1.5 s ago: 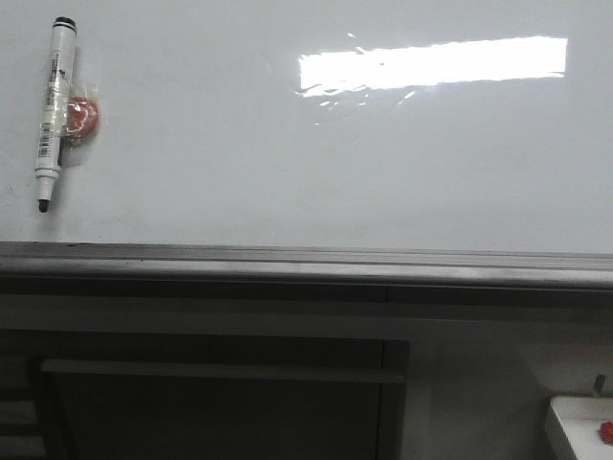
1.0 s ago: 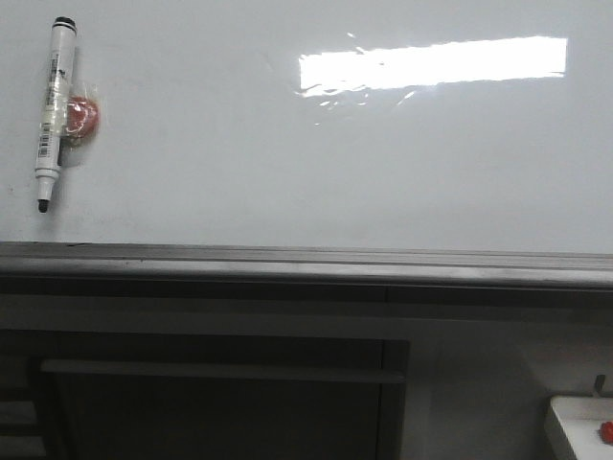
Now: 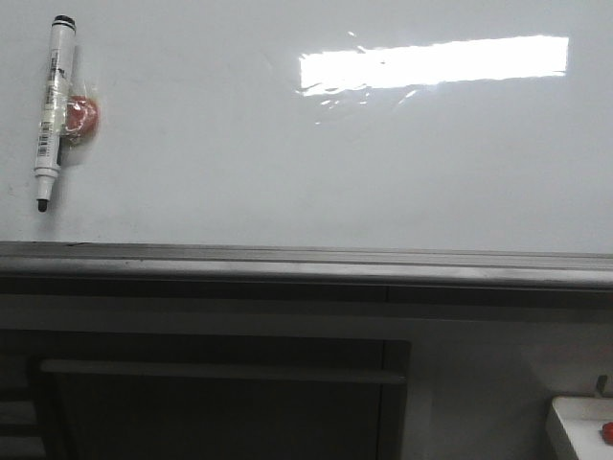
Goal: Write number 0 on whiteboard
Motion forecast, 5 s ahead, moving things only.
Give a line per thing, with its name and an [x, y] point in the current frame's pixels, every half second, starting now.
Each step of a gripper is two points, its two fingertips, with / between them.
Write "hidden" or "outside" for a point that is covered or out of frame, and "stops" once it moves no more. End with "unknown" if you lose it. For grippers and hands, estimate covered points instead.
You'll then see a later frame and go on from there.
white marker with taped red magnet: [59, 113] [59, 113] [59, 113] [59, 113] [61, 113] [65, 112] [116, 82] [173, 106] [191, 140] [187, 147] [182, 155]
left gripper: outside outside outside [27, 136]/[0, 96] [63, 158]/[11, 125] [82, 176]/[48, 141] [122, 165]/[94, 144] [138, 215]/[113, 174] [138, 253]/[115, 201] [138, 254]/[115, 202] [131, 260]/[109, 211]
right gripper: outside outside outside outside outside outside outside [486, 86]/[512, 62] [310, 142]/[350, 101] [209, 92]/[251, 79] [219, 94]/[239, 94]

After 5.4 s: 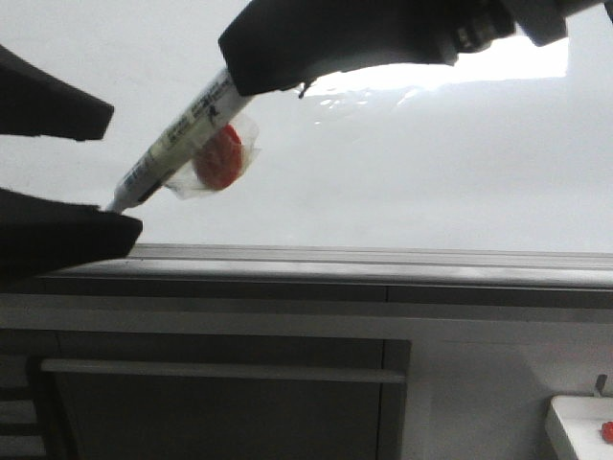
white marker with taped red magnet: [201, 122] [225, 94] [210, 74] [227, 46] [243, 17] [244, 80] [221, 73] [170, 29] [153, 49] [146, 56] [93, 53]
left gripper: [135, 237]/[108, 121] outside outside outside outside outside outside outside [117, 125]/[84, 71] [145, 137]/[105, 93] [112, 113]/[81, 88]
right gripper: [231, 67]/[248, 70] [250, 43]/[264, 46] [228, 23]/[242, 26] outside outside [272, 24]/[287, 28] [245, 16]/[262, 20] outside outside outside outside

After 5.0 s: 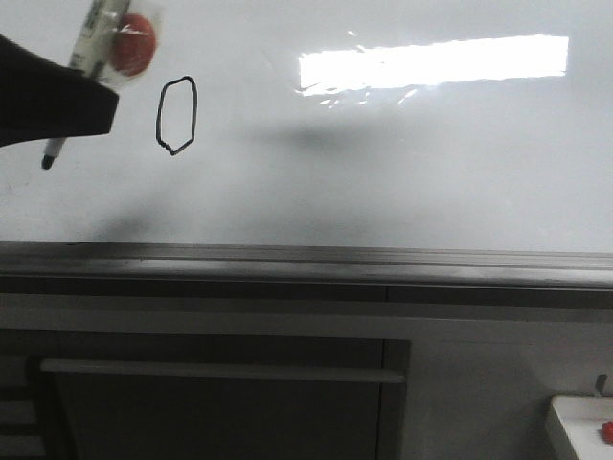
white marker with taped red magnet: [93, 53] [56, 112] [17, 118] stops
left gripper: [112, 113]/[81, 88] [76, 162]/[52, 109] [40, 167]/[21, 105] outside outside outside outside outside outside outside outside

